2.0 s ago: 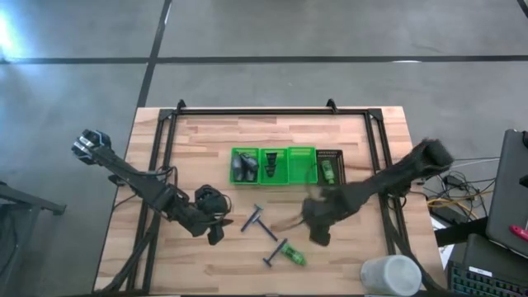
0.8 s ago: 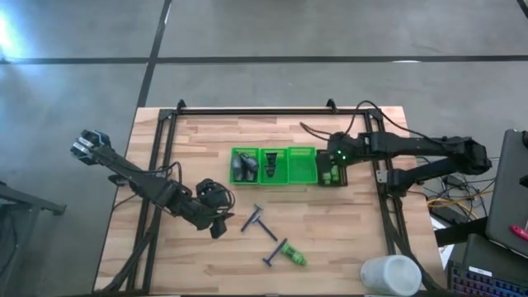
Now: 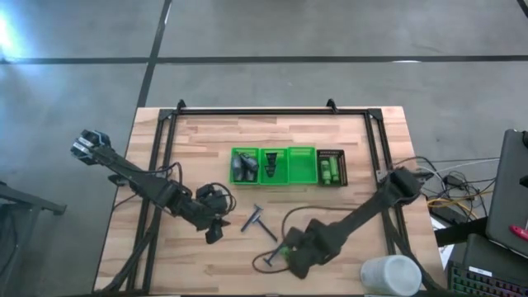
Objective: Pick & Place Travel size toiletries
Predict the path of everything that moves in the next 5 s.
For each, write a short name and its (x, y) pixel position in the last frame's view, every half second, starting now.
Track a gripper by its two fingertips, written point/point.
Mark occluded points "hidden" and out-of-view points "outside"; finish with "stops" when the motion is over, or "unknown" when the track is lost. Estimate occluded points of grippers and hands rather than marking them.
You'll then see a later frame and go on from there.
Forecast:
green toiletry tube: (293, 254) hidden hidden hidden (329, 163) hidden (329, 164) stops
blue disposable razor: (252, 218) (252, 218) (252, 218) (252, 218) (252, 218) (252, 218) (252, 218) (252, 218) (252, 218) (253, 208) (256, 183)
robot's left gripper: (228, 213)/(230, 223) (222, 220)/(223, 230) (221, 219)/(221, 229) (223, 203)/(223, 214) (225, 195)/(227, 205) (224, 201)/(227, 211) (239, 222)/(243, 231) (244, 217)/(248, 227) (243, 218)/(246, 226) (243, 220)/(243, 222) (252, 203)/(252, 204)
robot's right gripper: (295, 258)/(304, 240) (288, 266)/(298, 248) (296, 243)/(299, 239) (324, 176)/(330, 174) (329, 161)/(341, 160) (317, 167)/(334, 164) (313, 188)/(330, 186) (313, 193)/(331, 191) (315, 191)/(331, 188) (315, 191)/(330, 187) (286, 196)/(295, 189)

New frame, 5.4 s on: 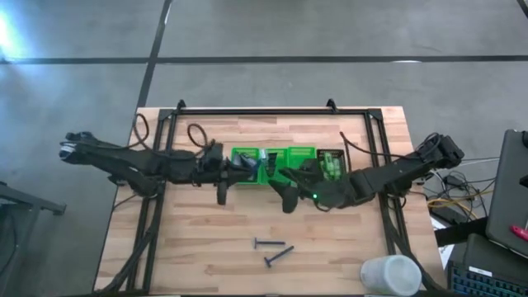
blue disposable razor: (258, 163) (264, 165) (266, 158) (273, 163) (275, 162) (276, 161) (277, 161) hidden (301, 166) stops
robot's left gripper: (251, 172)/(251, 174) (257, 177)/(257, 178) (260, 168)/(260, 169) (267, 175)/(267, 176) (270, 178)/(270, 179) (271, 175)/(271, 176) (270, 168)/(271, 174) (255, 174)/(261, 186) (252, 175)/(258, 187) (251, 177)/(257, 189) (249, 190)/(252, 206)
robot's right gripper: (269, 180)/(278, 171) (263, 170)/(270, 160) (269, 174)/(278, 162) (268, 173)/(275, 161) (268, 172)/(272, 164) (270, 171)/(272, 168) (274, 164)/(275, 163) (299, 158)/(300, 157) (298, 166)/(300, 166) (298, 170)/(303, 168) (294, 189)/(300, 180)

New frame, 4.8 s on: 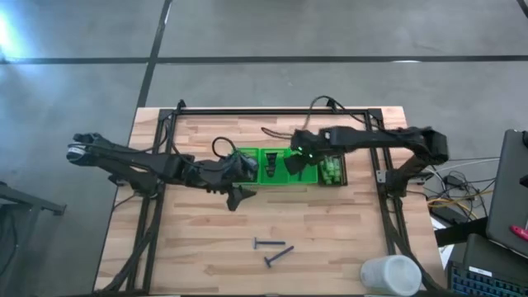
blue disposable razor: (279, 256) (279, 256) hidden hidden hidden hidden hidden (306, 166) stops
robot's left gripper: (251, 180)/(256, 193) (241, 193)/(243, 209) (228, 199)/(228, 216) (221, 207)/(221, 224) (222, 205)/(222, 223) (222, 204)/(222, 222) (224, 199)/(225, 217) (224, 199)/(226, 216) (225, 197)/(226, 215) (226, 199)/(226, 217) (232, 213)/(229, 230)
robot's right gripper: (295, 165)/(303, 161) (296, 242)/(298, 230) (286, 261)/(284, 246) (282, 267)/(277, 254) (281, 263)/(278, 255) (284, 254)/(284, 253) (306, 194)/(307, 193) (302, 163)/(303, 163) (303, 164)/(310, 164) (290, 185)/(298, 175) (287, 242)/(289, 230)

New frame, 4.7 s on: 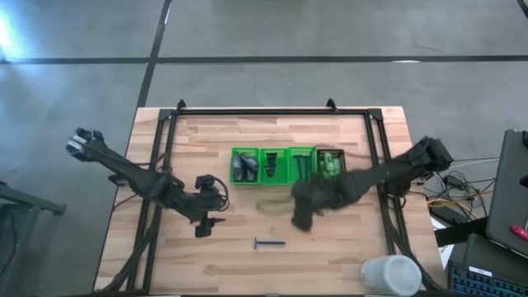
blue disposable razor: (269, 243) (269, 243) (269, 243) (273, 227) (285, 200) hidden hidden (302, 169) stops
robot's left gripper: (225, 202)/(224, 220) (232, 213)/(229, 230) (230, 216)/(228, 233) (230, 216)/(228, 233) (230, 216)/(228, 233) (230, 214)/(228, 232) (230, 214)/(228, 231) (237, 182)/(228, 197) (223, 83)/(227, 94) (188, 62)/(196, 80) (193, 64)/(199, 81)
robot's right gripper: (293, 208)/(299, 196) (280, 251)/(280, 238) (280, 249)/(281, 240) (281, 244)/(281, 244) (293, 215)/(294, 214) (303, 174)/(304, 174) (299, 172)/(306, 172) (276, 171)/(279, 167) (291, 92)/(294, 90) (319, 42)/(324, 39) (326, 42)/(333, 36)

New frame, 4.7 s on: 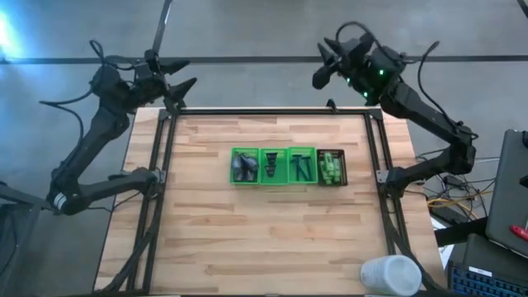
robot's left gripper: (191, 63)/(197, 80) (195, 64)/(201, 80) (202, 64)/(208, 80) (209, 65)/(215, 80) (215, 67)/(221, 81) (219, 69)/(224, 82) (221, 70)/(227, 83) (195, 68)/(205, 83) (90, 66)/(112, 68) (117, 92)/(134, 91) (137, 109)/(151, 107)
robot's right gripper: (317, 46)/(322, 42) (328, 41)/(336, 34) (337, 77)/(338, 63) (409, 70)/(423, 58) (402, 82)/(414, 79) (399, 101)/(406, 101) (384, 119)/(388, 120) (383, 122)/(384, 123) stops

